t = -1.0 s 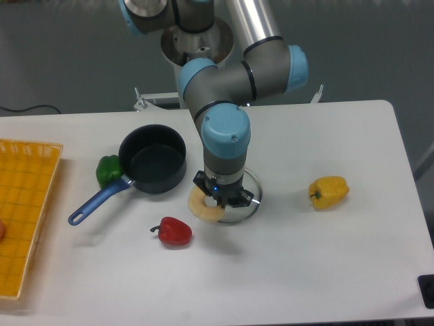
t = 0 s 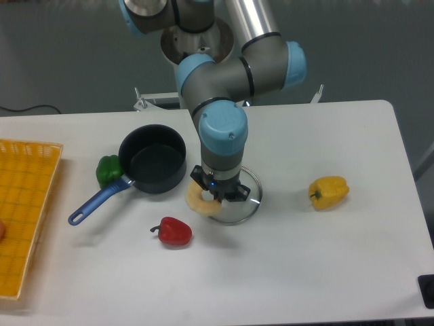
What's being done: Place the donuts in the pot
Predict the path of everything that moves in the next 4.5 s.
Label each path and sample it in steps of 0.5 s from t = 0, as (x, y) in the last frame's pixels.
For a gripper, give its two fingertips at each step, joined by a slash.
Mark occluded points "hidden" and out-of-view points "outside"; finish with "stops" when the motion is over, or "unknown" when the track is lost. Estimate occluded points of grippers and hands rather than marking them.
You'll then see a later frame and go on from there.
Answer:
tan donut: (203, 200) (183, 189) (163, 176) (152, 158) (148, 151) (147, 150) (148, 154) (149, 162) (151, 170) (151, 170)
gripper: (221, 199)/(219, 198) (200, 190)/(198, 189) (172, 176)/(169, 174) (159, 162)/(157, 160) (157, 158)/(148, 149) (158, 160)/(145, 145) (153, 157)/(139, 141) (153, 157)/(135, 136) (164, 165)/(139, 142) (204, 189)/(171, 173)

